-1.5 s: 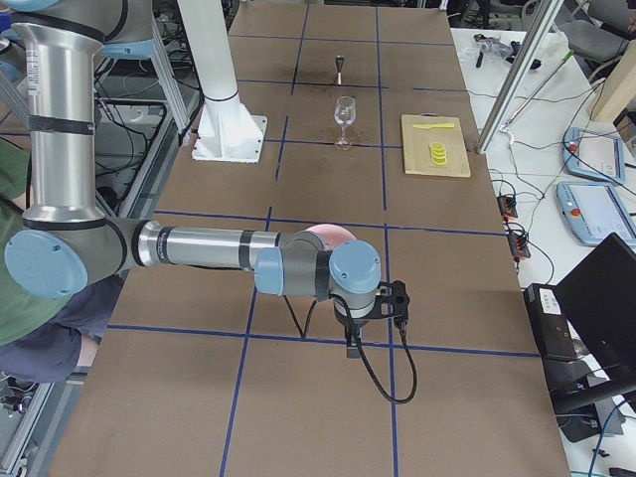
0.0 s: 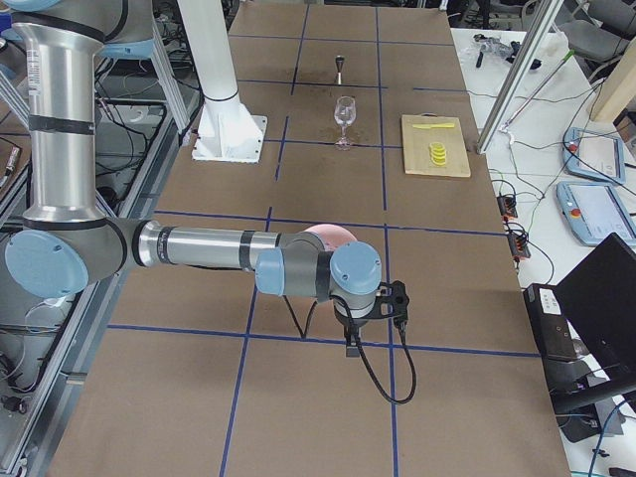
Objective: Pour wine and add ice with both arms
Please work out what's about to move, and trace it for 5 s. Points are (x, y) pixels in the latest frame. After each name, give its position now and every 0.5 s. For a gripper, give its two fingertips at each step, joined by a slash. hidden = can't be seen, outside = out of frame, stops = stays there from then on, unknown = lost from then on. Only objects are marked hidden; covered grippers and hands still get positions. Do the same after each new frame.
robot's left gripper: outside (334, 12)/(332, 16) (326, 26)/(326, 31) (321, 38)/(322, 45) (323, 42)/(324, 51) (326, 51)/(327, 61) (330, 61)/(330, 72) (333, 65)/(334, 75) (337, 62)/(339, 72) (340, 65)/(341, 74) (341, 66)/(342, 75)
robot's right gripper: (351, 309)/(352, 346) (351, 308)/(352, 345) (354, 306)/(356, 343) (359, 300)/(363, 337) (360, 296)/(366, 332) (362, 289)/(365, 324) (363, 284)/(364, 319) (365, 282)/(367, 317) stops

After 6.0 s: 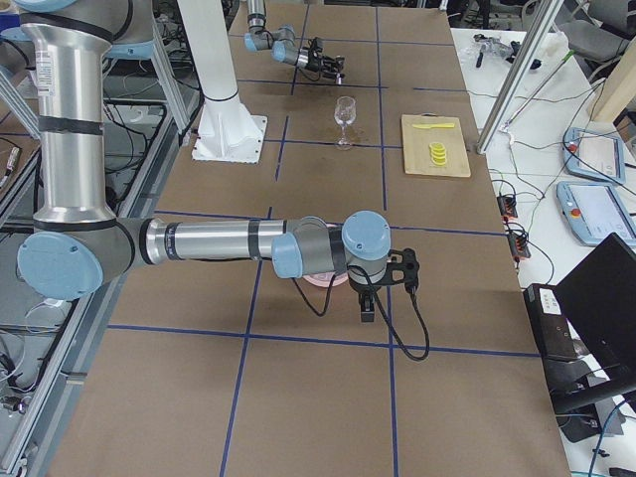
steel jigger: (339, 70) (340, 68) (344, 64) (353, 56) (361, 49) (365, 50) (366, 56) (362, 61) (358, 66) (355, 71) (353, 74)
robot's left gripper: (342, 68)/(343, 75) (344, 69)/(344, 72) (348, 61)/(348, 63) (357, 52)/(357, 54) (368, 44)/(369, 47) (371, 49)/(371, 52) (371, 56)/(371, 60) (369, 64)/(368, 67) (367, 67)/(366, 71) (360, 74)/(359, 78) (359, 78)/(357, 82)
robot's right gripper: (365, 277)/(367, 312) (365, 274)/(367, 309) (364, 272)/(366, 307) (362, 269)/(364, 304) (361, 269)/(363, 303) (364, 253)/(365, 287) (362, 227)/(361, 258) (359, 212)/(357, 241) (358, 202)/(356, 231) (357, 196)/(356, 223) (353, 186)/(352, 212)

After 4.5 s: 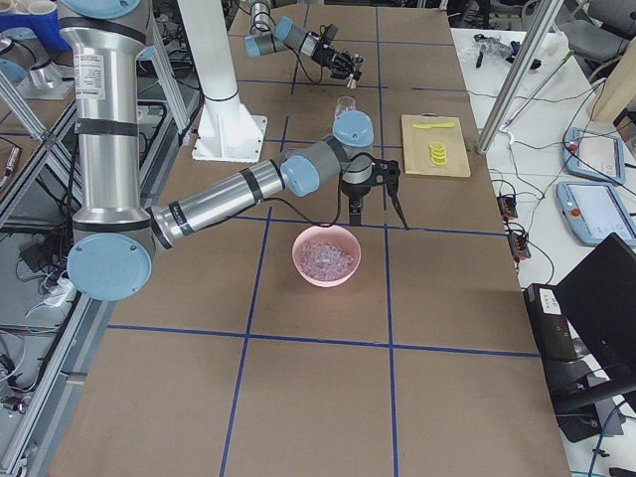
robot's right gripper: (357, 195)/(356, 223) (353, 186)/(352, 212) (351, 185)/(349, 211) (350, 188)/(348, 213) (348, 191)/(346, 216) (347, 192)/(345, 217) stops

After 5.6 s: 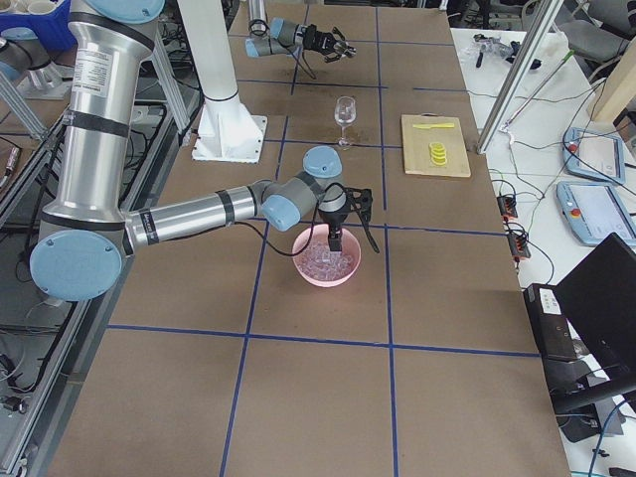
steel jigger: (348, 52) (347, 47) (347, 45) (347, 45) (347, 45) (347, 45) (344, 48) (342, 52) (341, 60) (341, 63) (342, 65)
clear ice cube: (325, 260) (325, 260) (325, 260) (325, 260) (325, 260) (325, 259) (325, 254) (326, 246) (327, 225) (328, 214) (329, 205)
robot's left gripper: (353, 48)/(351, 54) (352, 41)/(350, 45) (352, 39)/(350, 43) (352, 39)/(350, 43) (352, 39)/(350, 44) (351, 40)/(350, 44) (349, 46)/(347, 50) (347, 57)/(345, 59) (346, 63)/(345, 65) stops
robot's right gripper: (340, 223)/(338, 249) (334, 230)/(333, 255) (330, 233)/(330, 258) (328, 239)/(328, 263) (325, 247)/(325, 263) (325, 253)/(325, 260) (326, 249)/(326, 256) (328, 234)/(328, 241) (329, 212)/(330, 219) (331, 199)/(331, 207) (331, 193)/(332, 201)

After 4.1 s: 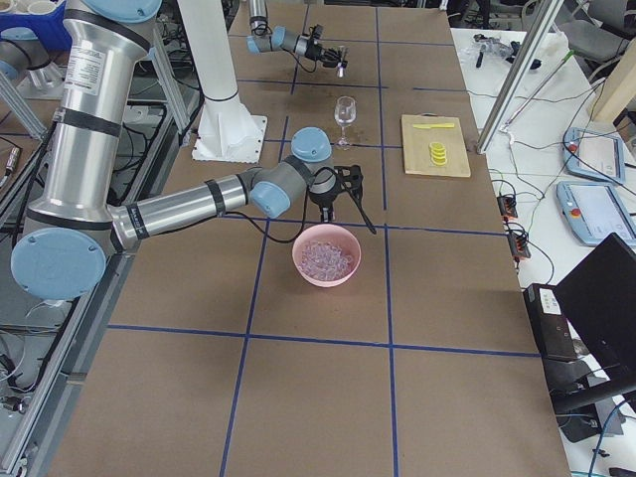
clear ice cube: (327, 221) (328, 212) (329, 202) (336, 186) (342, 169) (348, 153) (348, 135) (347, 126) (348, 123) (348, 116) (349, 108)
robot's left gripper: (346, 63)/(346, 65) (346, 65)/(346, 67) (346, 66)/(346, 69) (346, 67)/(346, 70) (346, 68)/(346, 70) (346, 67)/(346, 71) (344, 66)/(344, 74) (339, 63)/(338, 74) (329, 64)/(327, 76) (314, 62)/(311, 75) (307, 52)/(302, 63)
robot's right gripper: (329, 208)/(330, 216) (331, 197)/(332, 205) (331, 192)/(332, 200) (334, 181)/(335, 189) (344, 160)/(345, 168) (350, 138)/(350, 146) (350, 121)/(351, 129) (348, 113)/(349, 120) (349, 106)/(349, 114) (351, 102)/(351, 110) (351, 94)/(351, 101)

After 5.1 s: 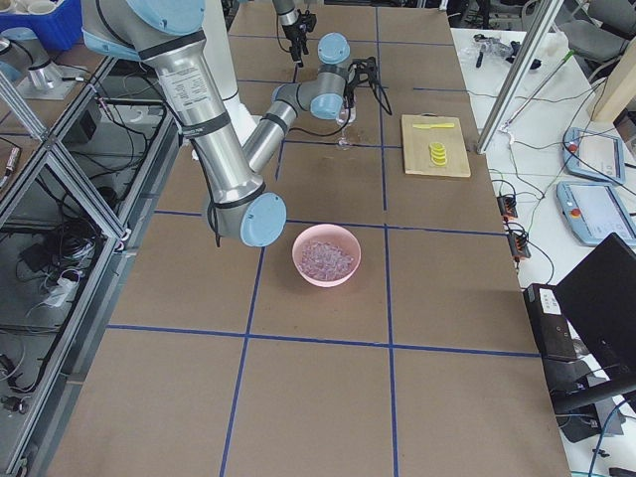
robot's left gripper: (309, 50)/(304, 61) (322, 35)/(316, 46) (330, 23)/(324, 34) (339, 8)/(332, 20) outside outside outside outside outside outside outside
robot's right gripper: (350, 93)/(351, 100) (345, 90)/(345, 97) (342, 92)/(342, 99) (342, 80)/(344, 104) (351, 80)/(351, 104) (362, 101)/(364, 125) (370, 138)/(374, 162) (377, 173)/(385, 196) (387, 227)/(399, 256) (369, 282)/(380, 315) (364, 295)/(372, 329)

